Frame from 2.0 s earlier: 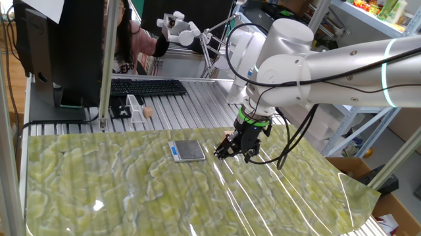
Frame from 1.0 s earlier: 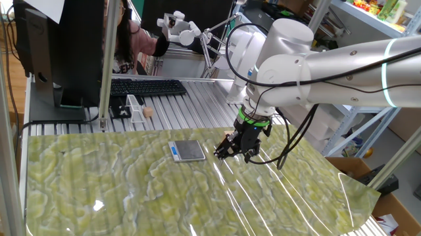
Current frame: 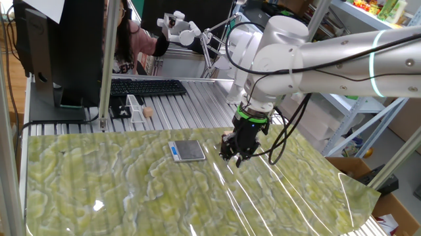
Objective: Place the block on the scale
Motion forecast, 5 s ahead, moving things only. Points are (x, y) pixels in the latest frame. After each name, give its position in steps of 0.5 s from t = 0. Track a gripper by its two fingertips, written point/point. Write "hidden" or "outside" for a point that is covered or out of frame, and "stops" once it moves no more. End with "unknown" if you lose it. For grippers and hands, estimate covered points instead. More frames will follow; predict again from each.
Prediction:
gripper: (223, 167)/(237, 167) (230, 168)/(231, 168) (230, 168)/(230, 168) (230, 168)/(230, 168) (231, 169)/(231, 169) (230, 169)/(230, 169) (230, 169)/(230, 169) (232, 162)/(232, 162) (233, 149)/(233, 149) (233, 141)/(233, 141) (234, 135)/(234, 135)

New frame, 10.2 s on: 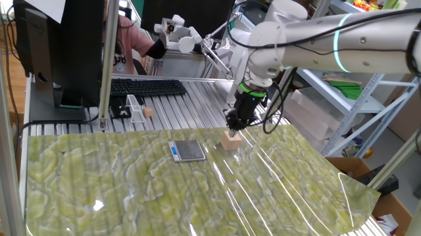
gripper: (231, 137)/(231, 137) (230, 137)/(230, 137) (230, 137)/(230, 137) (225, 129)/(225, 129) (227, 118)/(227, 118) (231, 113)/(231, 113) (234, 110)/(234, 110) (236, 111)/(236, 111) stops

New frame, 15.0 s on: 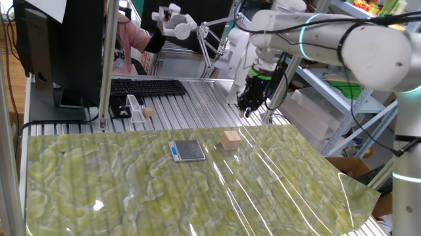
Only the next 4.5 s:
gripper: (242, 117)/(246, 117) (243, 116)/(243, 116) (244, 118)/(244, 118) (244, 117)/(244, 117) (242, 119)/(246, 119) (242, 118)/(246, 118) (240, 121)/(247, 121) (235, 121)/(247, 121) (234, 124)/(247, 124) (230, 128)/(243, 128)

